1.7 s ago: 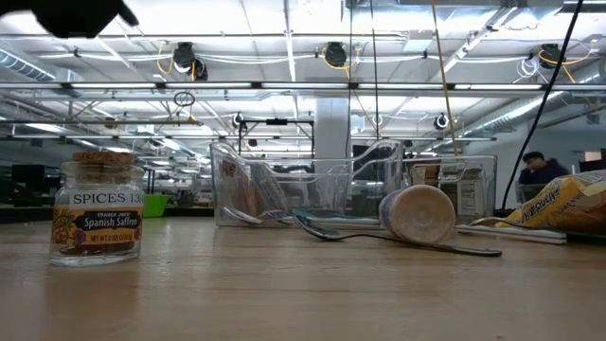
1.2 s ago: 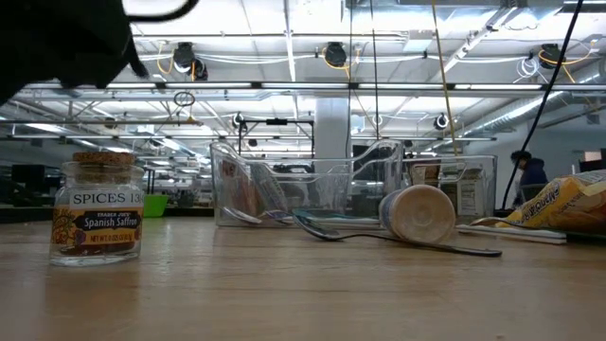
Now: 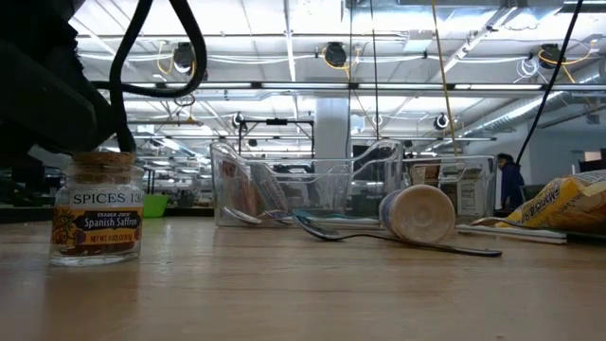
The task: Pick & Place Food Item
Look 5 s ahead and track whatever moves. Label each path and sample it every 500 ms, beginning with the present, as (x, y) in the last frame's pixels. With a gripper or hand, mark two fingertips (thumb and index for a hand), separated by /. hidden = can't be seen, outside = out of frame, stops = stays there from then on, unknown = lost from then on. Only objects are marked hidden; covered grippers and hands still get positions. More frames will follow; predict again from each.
Maruchan ramen packet: hidden hidden hidden hidden (14, 112) (76, 72) (194, 49) (270, 49) (278, 57) (279, 72) (285, 103)
robot's left gripper: outside outside outside outside (26, 58)/(26, 58) (119, 2)/(119, 2) outside outside (285, 18)/(285, 18) (284, 34)/(284, 34) (297, 68)/(297, 68)
robot's right gripper: outside outside outside outside outside outside outside outside outside/(357, 12) (351, 17)/(353, 27) (352, 35)/(352, 35)

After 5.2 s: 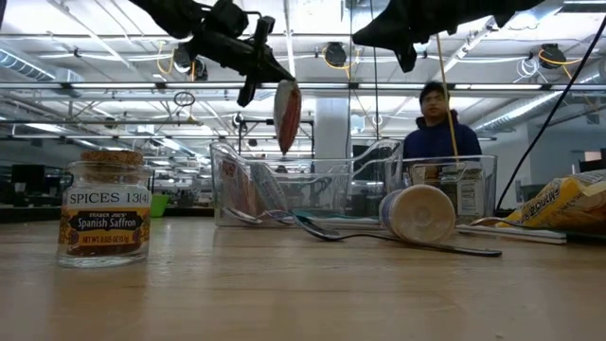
Maruchan ramen packet: (287, 116) (298, 111) (298, 128) (296, 152) (293, 169) (289, 177) (288, 182) (289, 185) stops
robot's left gripper: (295, 78)/(295, 78) (295, 77)/(295, 77) (301, 89)/(301, 89) (306, 109)/(306, 109) (300, 130)/(300, 130) (290, 143)/(290, 143) (284, 150)/(284, 150) (277, 157)/(279, 155) (275, 159)/(282, 152) (272, 134)/(283, 121) (264, 59)/(270, 40)
robot's right gripper: (353, 39)/(353, 39) (354, 44)/(354, 44) (354, 44)/(354, 44) (358, 53)/(358, 53) (358, 55)/(358, 55) (358, 54)/(358, 54) (358, 54)/(358, 54) (358, 54)/(358, 54) (358, 54)/(358, 54) (358, 54)/(358, 54) (356, 50)/(357, 52)

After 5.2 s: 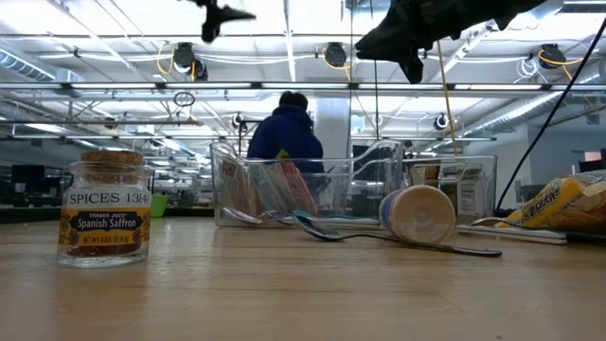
human hand: outside outside outside outside outside outside outside outside outside (117, 103)/(104, 94) (112, 92)/(97, 88)
robot's left gripper: (258, 24)/(262, 2) outside outside outside outside outside outside outside outside outside outside
robot's right gripper: (356, 48)/(357, 54) (352, 32)/(358, 61) (349, 22)/(354, 53) (348, 18)/(353, 50) stops

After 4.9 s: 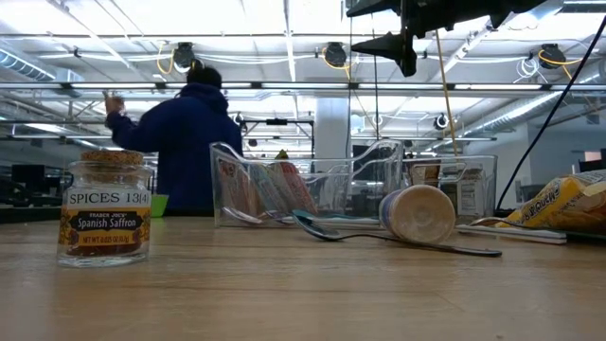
human hand: (117, 97)/(104, 91) (90, 76)/(69, 78) (88, 106)/(78, 107) outside outside outside outside outside outside outside outside
robot's left gripper: outside outside outside outside outside (123, 16)/outside outside (104, 109)/(88, 93) (45, 99)/outside (108, 136)/(54, 107) (109, 172)/(35, 151)
robot's right gripper: (347, 16)/(351, 47) outside outside outside outside outside outside (327, 59)/(333, 82) outside/(316, 35) outside/(311, 35) outside/(311, 34)

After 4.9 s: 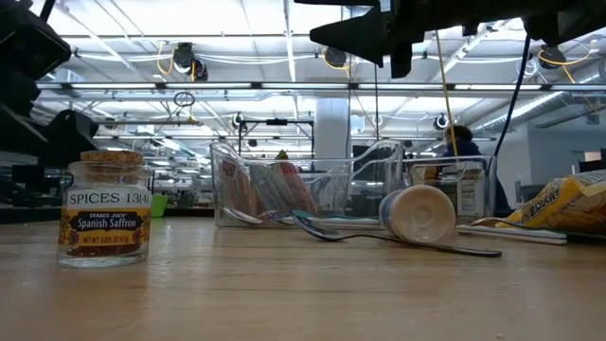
glass saffron jar with cork: (106, 209) (106, 209) (119, 209) (146, 209) (158, 209) (157, 209) (157, 209) (149, 203) (160, 125) (181, 54) (199, 35)
robot's left gripper: (108, 167)/(33, 142) (110, 204)/(30, 185) (124, 185)/(2, 163) (151, 239)/(60, 213) (181, 227)/(120, 213) (200, 271)/(142, 281) (191, 286)/(131, 309) (187, 270)/(159, 279) (166, 171)/(128, 146) (209, 64)/(182, 18) (208, 92)/(182, 46)
robot's right gripper: outside/(311, 34) outside/(308, 35) (293, 6)/(307, 38) (291, 14)/(303, 44) (287, 28)/(301, 53) (287, 32)/(301, 56) (287, 34)/(301, 57) (287, 35)/(301, 58) (290, 38)/(291, 53) (268, 44)/(260, 40) outside

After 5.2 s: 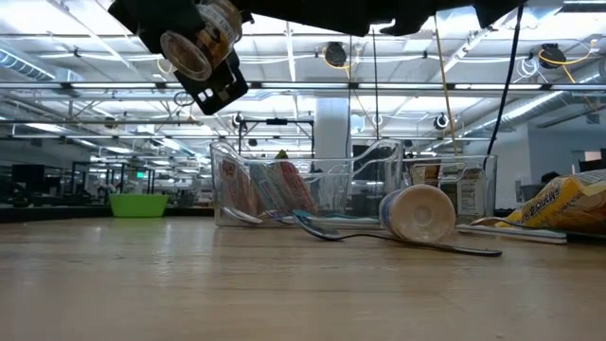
glass saffron jar with cork: (204, 37) (221, 36) (223, 41) (223, 47) (218, 57) (213, 58) (211, 40) (213, 26) (218, 27) (227, 20) (225, 18)
robot's left gripper: (224, 79)/(198, 32) (243, 72)/(219, 27) (254, 74)/(232, 32) (250, 76)/(230, 37) (238, 79)/(218, 39) (225, 97)/(206, 60) (221, 76)/(197, 31) (226, 62)/(200, 14) (231, 66)/(208, 20) (250, 52)/(229, 3) (248, 56)/(228, 9)
robot's right gripper: outside/(248, 3) outside outside/(248, 4) outside/(262, 15) (271, 1)/(261, 14) outside outside/(252, 5) outside/(245, 6) outside outside/(245, 8) (252, 2)/(246, 10)

